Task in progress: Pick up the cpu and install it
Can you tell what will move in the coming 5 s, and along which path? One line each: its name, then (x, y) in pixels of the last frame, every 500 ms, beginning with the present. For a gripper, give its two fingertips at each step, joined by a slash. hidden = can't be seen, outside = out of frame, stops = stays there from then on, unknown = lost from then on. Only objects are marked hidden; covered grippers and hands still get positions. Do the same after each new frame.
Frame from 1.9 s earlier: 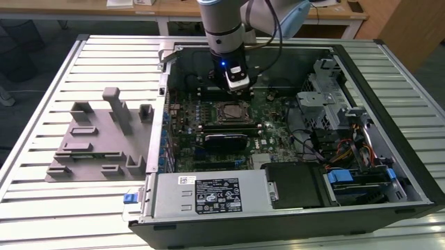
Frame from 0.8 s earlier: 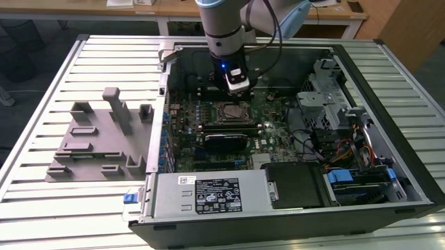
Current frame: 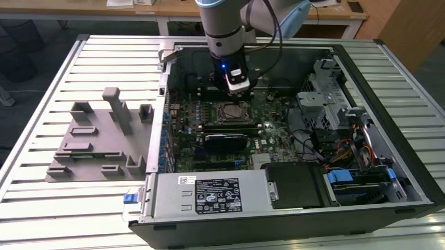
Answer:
gripper: (236, 104)/(236, 104) (237, 101)/(236, 101) (237, 99)/(237, 99) (237, 99)/(237, 99) (236, 100)/(236, 100) (236, 102)/(236, 102) (235, 104)/(235, 104) (235, 107)/(235, 107) (234, 109)/(233, 109) (230, 110)/(230, 110) (228, 111)/(228, 111)

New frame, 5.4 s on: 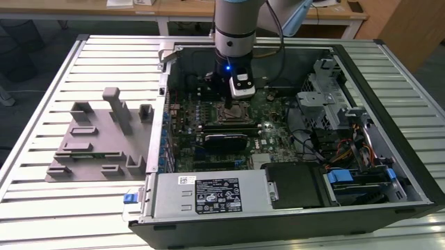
gripper: (228, 110)/(228, 110) (229, 107)/(229, 107) (232, 107)/(232, 107) stops

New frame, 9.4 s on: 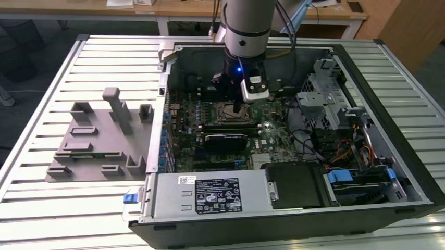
gripper: (236, 113)/(236, 113) (237, 115)/(236, 115) (237, 116)/(237, 116) (236, 117)/(236, 117) (234, 118)/(234, 118) (232, 118)/(232, 118) (231, 118)/(231, 118) (231, 119)/(231, 119) (230, 120)/(230, 120) (228, 121)/(228, 120) (227, 122)/(226, 122)

